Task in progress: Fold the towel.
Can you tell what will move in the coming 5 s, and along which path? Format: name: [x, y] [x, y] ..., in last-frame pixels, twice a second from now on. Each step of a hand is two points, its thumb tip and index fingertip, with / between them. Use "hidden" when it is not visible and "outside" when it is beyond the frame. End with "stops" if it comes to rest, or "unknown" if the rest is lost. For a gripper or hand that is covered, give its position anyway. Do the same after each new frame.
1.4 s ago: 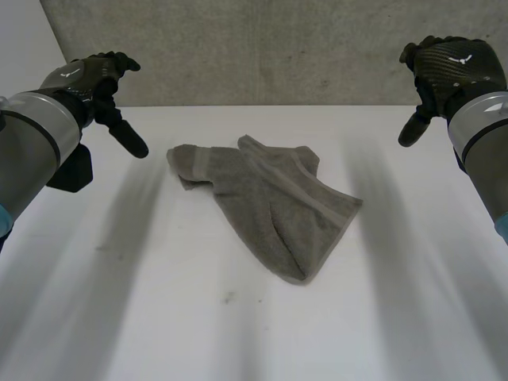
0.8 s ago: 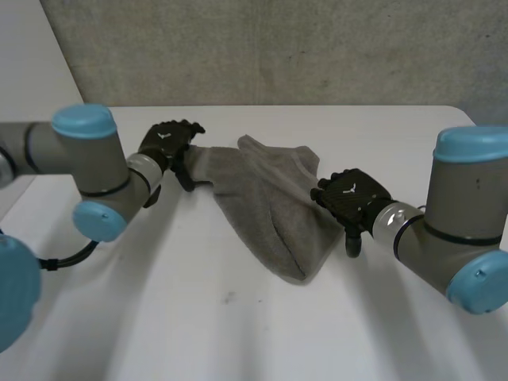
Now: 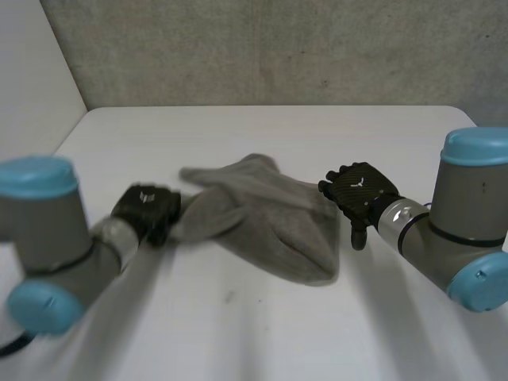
gray towel: [262, 218] [214, 260] [226, 254] [290, 260] [305, 292] [297, 265] [273, 126] [252, 113] [244, 220] [250, 225] [252, 233]
left robot hand: [161, 240]/[176, 217] [149, 352]/[168, 327] [147, 335]/[164, 307] [162, 310]/[184, 274] [164, 356]/[216, 267] [184, 247]/[213, 179] [158, 119]/[171, 79] [154, 138]/[160, 115] [161, 279]/[174, 243] [141, 267]/[156, 207] [124, 294]/[136, 264]
right robot hand: [359, 246]/[321, 187] [264, 236]/[221, 179] [237, 202]/[221, 181] [385, 245]/[360, 216] [416, 279]/[366, 210] [355, 253]/[316, 192] [378, 104]/[358, 73] [385, 111]/[371, 93] [382, 259]/[358, 232] [398, 264]/[376, 236] [405, 260]/[385, 235]

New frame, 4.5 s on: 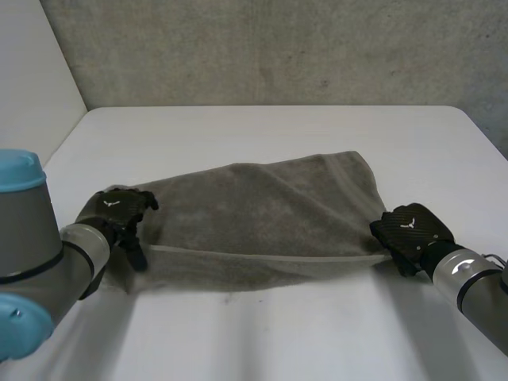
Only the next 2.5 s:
left robot hand: [141, 267]/[156, 207] [124, 294]/[136, 264] [115, 260]/[130, 237] [81, 211]/[94, 196] [80, 214]/[91, 201] [88, 222]/[99, 207]
right robot hand: [398, 264]/[376, 236] [405, 260]/[385, 235] [414, 261]/[408, 232] [395, 277]/[378, 220] [399, 266]/[386, 243] [405, 283]/[374, 225]

